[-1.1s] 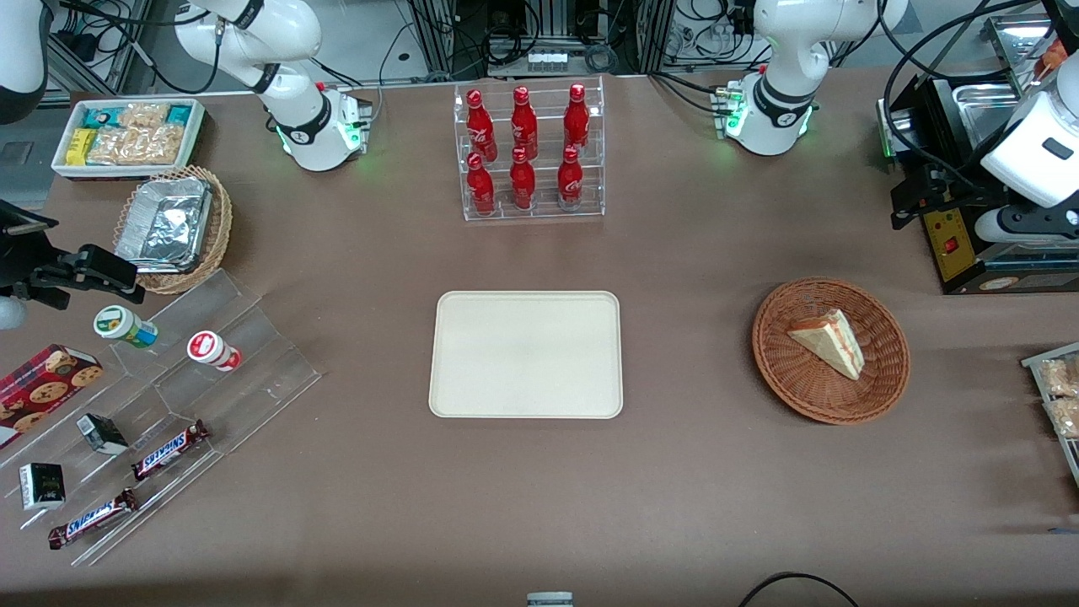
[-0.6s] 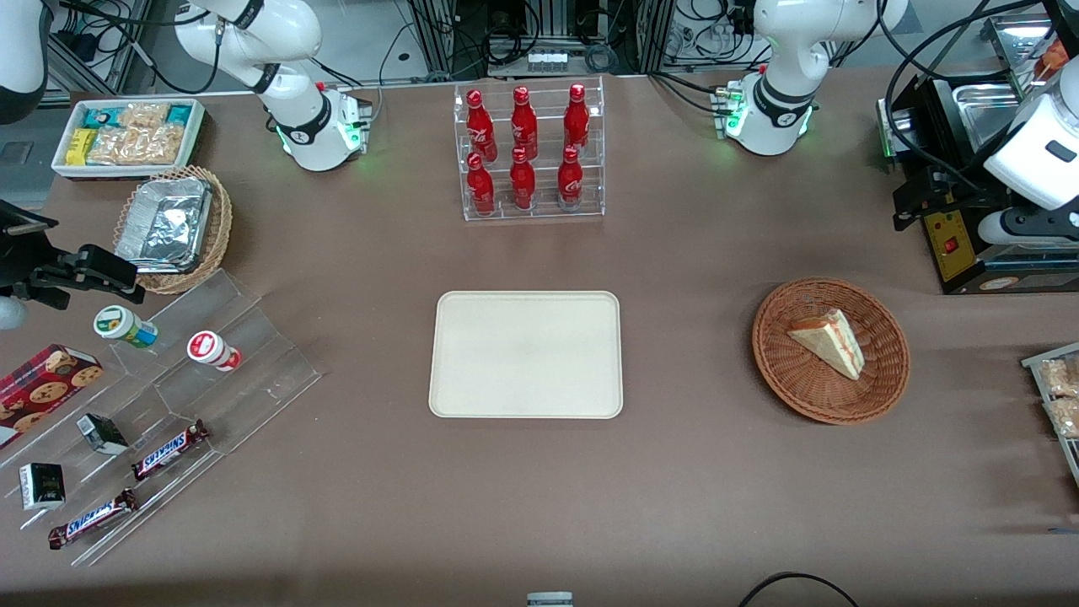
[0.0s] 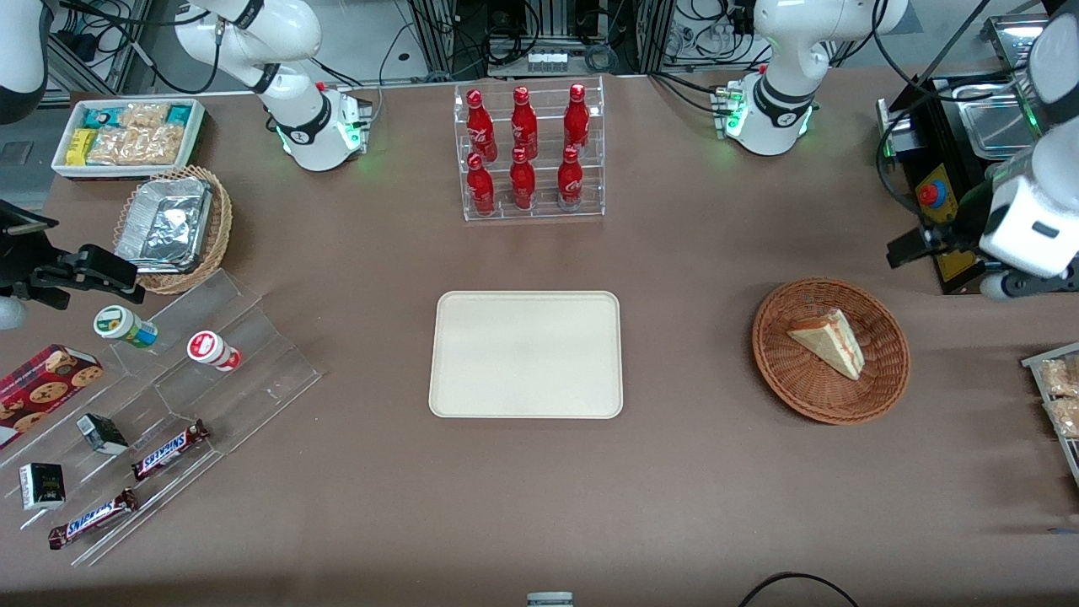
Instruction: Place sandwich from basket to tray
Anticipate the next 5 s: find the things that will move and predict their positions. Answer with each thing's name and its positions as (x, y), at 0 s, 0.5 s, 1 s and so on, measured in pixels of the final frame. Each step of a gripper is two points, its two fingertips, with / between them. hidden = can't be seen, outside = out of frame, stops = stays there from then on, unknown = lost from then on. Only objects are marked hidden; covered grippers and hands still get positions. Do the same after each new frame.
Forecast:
triangular sandwich: (830, 342) (830, 342) (830, 342) (830, 342) (830, 342) (830, 342) (830, 343) (832, 366) (721, 384) (651, 377) (589, 363)
gripper: (893, 261)/(956, 246) (882, 299)/(934, 278) (872, 314)/(915, 287) (852, 343)/(879, 309) (833, 350)/(857, 316) (812, 348)/(836, 317) (814, 341)/(826, 326) (818, 350)/(832, 339) (707, 365)/(725, 358) (589, 359)/(608, 357) (569, 341)/(587, 341)

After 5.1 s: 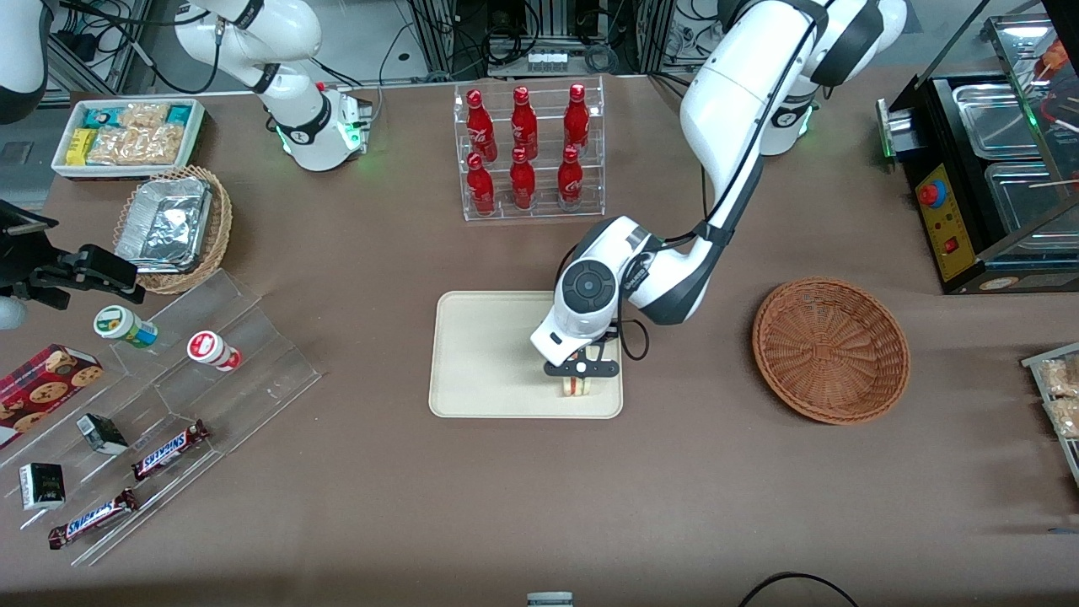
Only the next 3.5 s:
gripper: (568, 341)/(587, 341) (564, 338)/(586, 339) (555, 343)/(602, 340) (671, 351)/(726, 337) (803, 321)/(860, 304) (865, 238)/(932, 227) (876, 224)/(947, 217) (874, 225)/(943, 218)

